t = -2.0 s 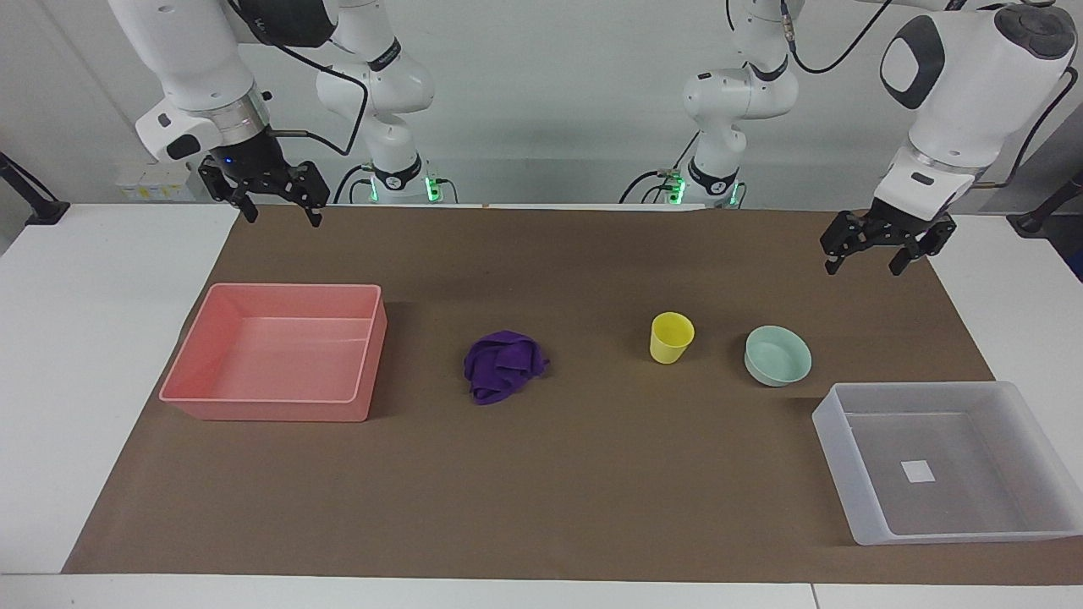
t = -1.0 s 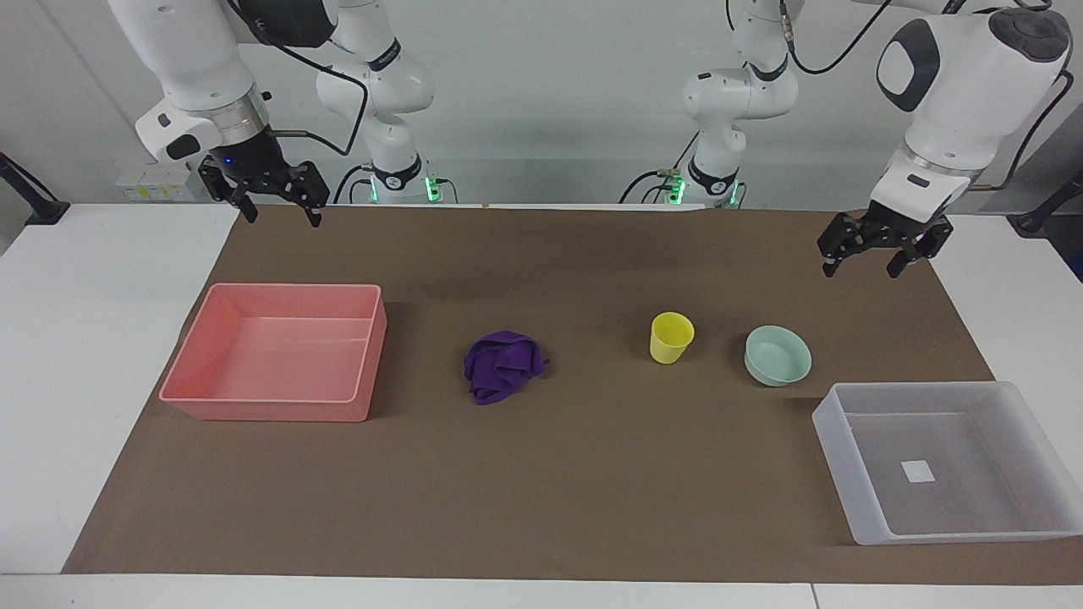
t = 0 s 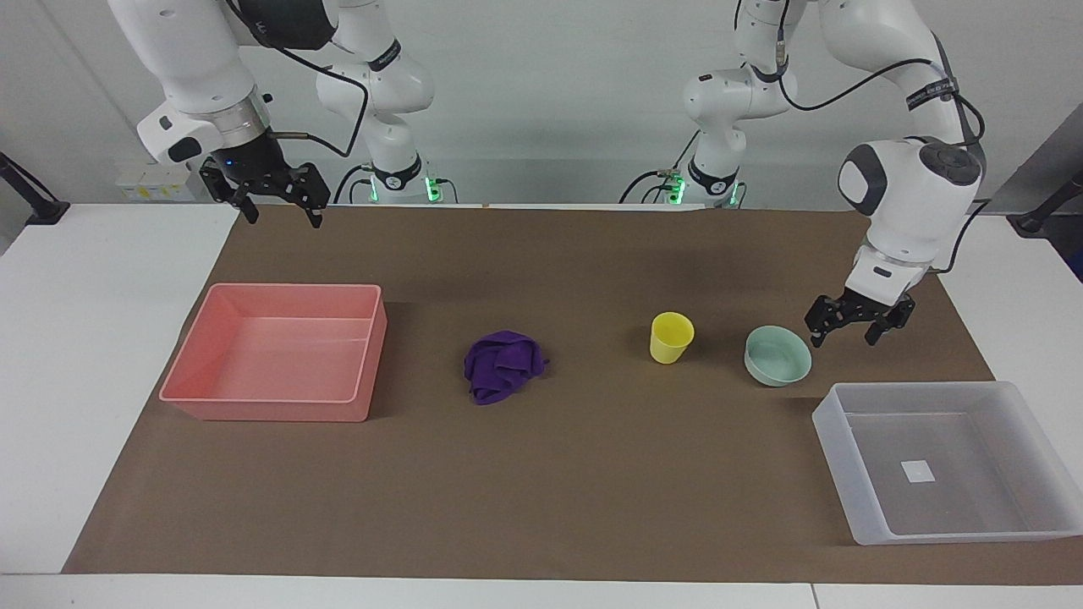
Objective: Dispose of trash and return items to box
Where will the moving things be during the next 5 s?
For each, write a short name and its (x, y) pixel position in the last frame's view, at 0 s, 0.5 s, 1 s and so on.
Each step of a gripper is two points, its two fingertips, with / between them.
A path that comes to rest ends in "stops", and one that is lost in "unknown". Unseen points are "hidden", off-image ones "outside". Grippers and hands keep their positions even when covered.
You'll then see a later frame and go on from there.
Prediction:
mint green bowl: (778, 355) (778, 355) (778, 355) (776, 360) (793, 350) (844, 366) (918, 417) (945, 461) (927, 466) (917, 464) (916, 464)
robot's left gripper: (818, 346)/(868, 343) (800, 355)/(847, 353) (787, 363)/(831, 361) (794, 368)/(809, 367) (820, 353)/(821, 353) (872, 359)/(874, 359) (955, 410)/(957, 410) (978, 457)/(980, 457) (955, 462)/(956, 461) (937, 461)/(953, 457) (936, 445)/(990, 439)
robot's right gripper: (256, 218)/(316, 223) (257, 219)/(316, 223) (257, 219)/(316, 223) (257, 219)/(316, 223) (258, 219)/(317, 224) (279, 235)/(339, 237) (343, 307)/(401, 308) (409, 361)/(461, 357) (454, 372)/(502, 365) (463, 377)/(509, 369) (478, 377)/(495, 375)

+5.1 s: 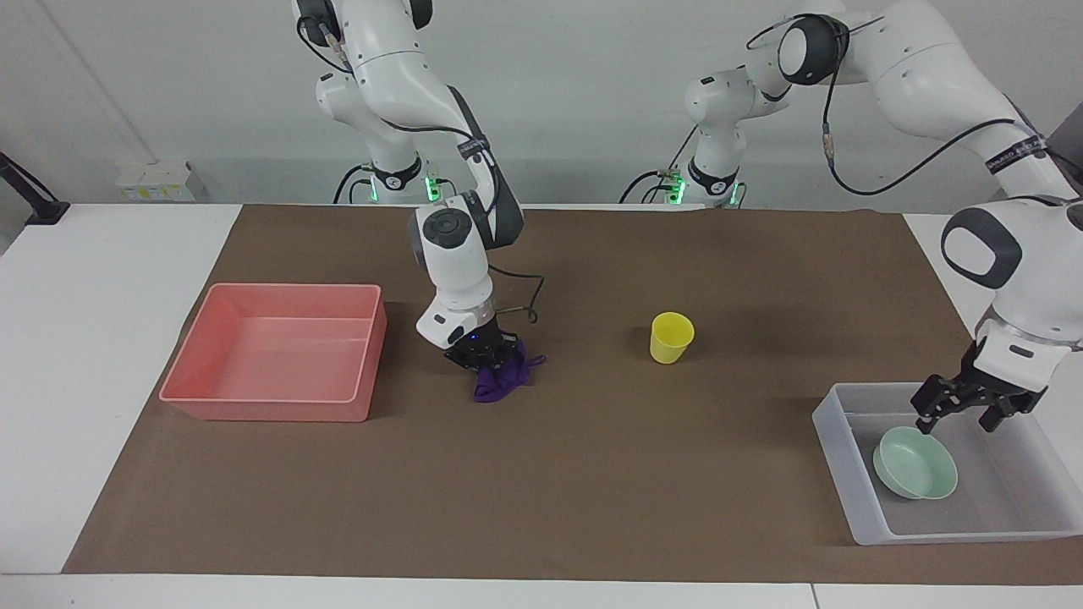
crumpled purple cloth: (501, 367) (503, 360) (487, 332) (440, 298) (374, 292) (304, 294) (270, 329) (286, 357) (299, 365) stops
yellow cup: (672, 337) (672, 337) (672, 337) (672, 337) (672, 337) (672, 338) (720, 343) (818, 364) (904, 398) (934, 428) (934, 447)
robot's left gripper: (927, 430)/(985, 427) (834, 351)/(892, 355) (726, 334)/(779, 344) (683, 332)/(732, 344) (671, 334)/(709, 343) (688, 341)/(690, 342) (743, 343)/(744, 343) (843, 359)/(845, 359) (928, 391)/(929, 391) (959, 422)/(961, 422) (958, 441)/(959, 441)
robot's right gripper: (483, 376)/(493, 375) (486, 367)/(493, 367) (476, 334)/(483, 334) (422, 301)/(429, 301) (352, 294)/(359, 294) (285, 299)/(293, 298) (252, 335)/(260, 335) (270, 362)/(277, 362) (280, 373)/(289, 373) (253, 364)/(299, 364) (260, 324)/(312, 327)

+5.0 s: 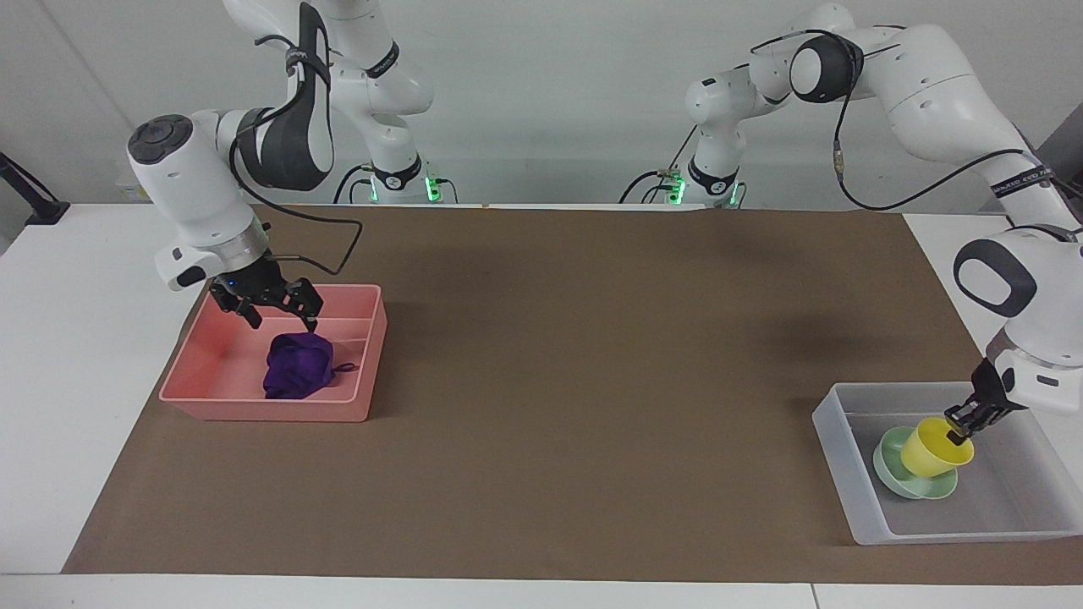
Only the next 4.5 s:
robot's left gripper: (957, 441)/(959, 440) (937, 443)/(938, 442) (930, 444)/(957, 434) (903, 397)/(958, 396) (816, 339)/(874, 347) (778, 284)/(836, 293) (800, 261)/(864, 271) (799, 257)/(861, 267) (805, 260)/(865, 263) (812, 261)/(871, 262)
robot's right gripper: (259, 325)/(311, 328) (281, 288)/(336, 292) (260, 238)/(319, 242) (245, 201)/(306, 205) (250, 208)/(309, 212) (251, 217)/(310, 221) stops

